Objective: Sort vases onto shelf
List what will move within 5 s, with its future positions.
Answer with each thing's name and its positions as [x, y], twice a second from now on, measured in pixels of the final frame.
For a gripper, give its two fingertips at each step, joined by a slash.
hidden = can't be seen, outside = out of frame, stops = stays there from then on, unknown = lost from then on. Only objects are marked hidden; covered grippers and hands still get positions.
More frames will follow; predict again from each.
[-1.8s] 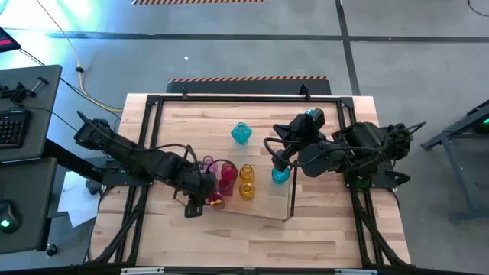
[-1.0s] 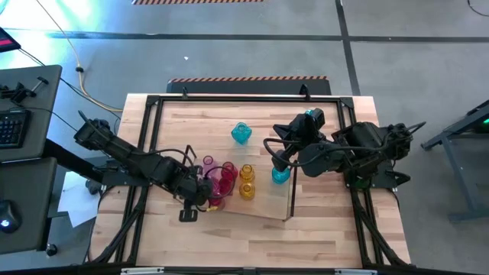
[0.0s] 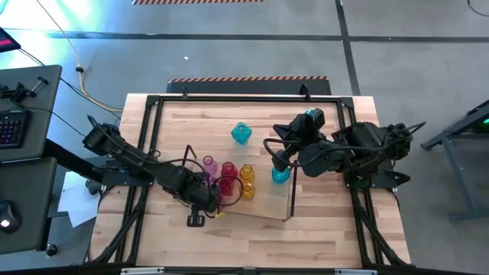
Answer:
robot's left gripper: [208, 205]/[208, 205] [210, 207]/[210, 207] [209, 207]/[209, 207] [210, 209]/[210, 209] [212, 206]/[212, 206] [217, 210]/[217, 210] [208, 207]/[208, 207] [211, 204]/[211, 204] [217, 205]/[217, 205] stops

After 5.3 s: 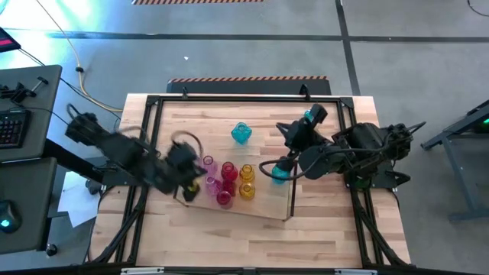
amber glass vase: hidden [310, 137] [310, 137] [310, 137] [310, 137] [310, 137] [309, 137] [310, 138] [312, 141] [304, 143] [288, 143]
robot's left gripper: [208, 173]/[208, 173] [171, 125]/[171, 125] [146, 108]/[146, 108] stops
robot's right gripper: [277, 125]/[277, 125] [268, 100]/[268, 100] [293, 107]/[294, 106] [305, 128]/[311, 123] [311, 131]/[318, 128] [311, 131]/[318, 127] [311, 132]/[318, 129] [312, 133]/[317, 130] [314, 134]/[314, 133] [316, 142]/[316, 142] [318, 136]/[318, 136]

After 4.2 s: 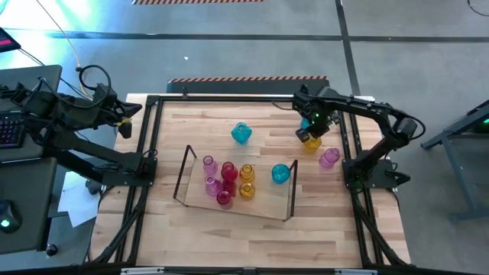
amber glass vase: [313, 142] [297, 143] [282, 144] [267, 144] [259, 168] [251, 191] [245, 212] [247, 213] [250, 209] stops
robot's left gripper: [143, 106]/[143, 106] [143, 106]/[143, 106] [143, 106]/[143, 106] [143, 106]/[143, 106] [144, 108]/[144, 108] [146, 112]/[146, 112] [156, 128]/[156, 128] [156, 129]/[156, 129] [158, 129]/[158, 129] stops
robot's right gripper: [316, 138]/[317, 138] [316, 141]/[316, 141] [312, 126]/[312, 126] [280, 140]/[281, 140] [266, 179]/[266, 178] [265, 187]/[265, 186] [256, 206]/[256, 205] [255, 210]/[255, 210] [257, 205]/[257, 205] [255, 202]/[255, 202] [251, 203]/[252, 203]

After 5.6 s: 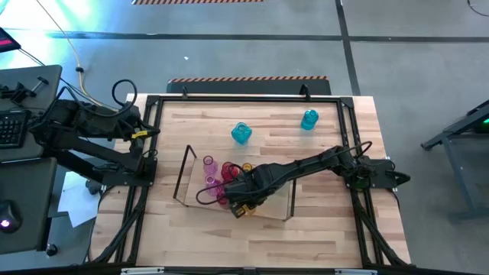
robot's left gripper: [161, 131]/[161, 131] [161, 132]/[161, 132] [161, 133]/[161, 133] [161, 133]/[161, 133] [161, 133]/[161, 133] [161, 135]/[161, 135] [161, 137]/[161, 137] [181, 120]/[181, 120] [218, 91]/[218, 91] [223, 85]/[224, 85] [220, 84]/[220, 84]
robot's right gripper: [251, 202]/[251, 201] [247, 202]/[250, 200] [244, 202]/[247, 200] [244, 200]/[247, 198] [245, 199]/[248, 197] [239, 204]/[242, 202] [244, 205]/[244, 205] [271, 133]/[271, 133] [295, 83]/[295, 83] [296, 97]/[296, 97] [308, 111]/[308, 111]

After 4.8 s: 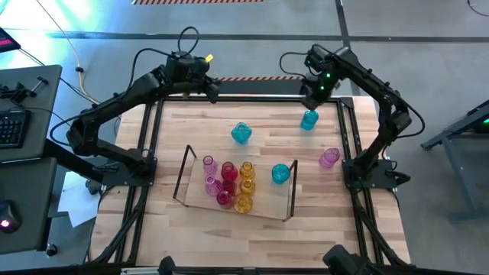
robot's left gripper: [221, 82]/[221, 82] [216, 90]/[217, 90] [198, 118]/[198, 118] [199, 130]/[199, 130] [202, 152]/[202, 152] [201, 161]/[201, 161] [201, 160]/[201, 160] [203, 161]/[203, 161] [203, 164]/[203, 164] [200, 160]/[200, 160] [204, 158]/[204, 158]
robot's right gripper: [312, 107]/[312, 107] [298, 108]/[298, 108] [290, 108]/[290, 108] [290, 108]/[290, 108] [290, 109]/[290, 109] [291, 110]/[291, 110] [292, 111]/[292, 111] stops

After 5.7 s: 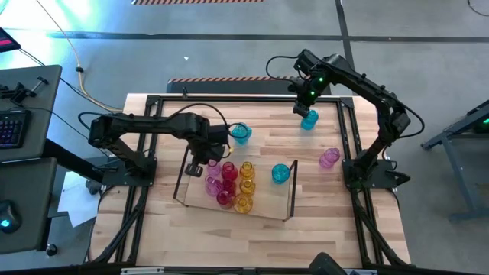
robot's left gripper: [206, 163]/[206, 163] [203, 158]/[203, 158] [201, 157]/[201, 157] [190, 185]/[190, 185] [195, 207]/[195, 207] [209, 209]/[209, 209] [212, 200]/[212, 200] [212, 194]/[212, 194] [212, 192]/[212, 192] stops
robot's right gripper: [293, 113]/[293, 113] [293, 113]/[293, 113] [294, 113]/[294, 113] [292, 112]/[292, 112] [292, 106]/[292, 106] [300, 99]/[300, 99] stops

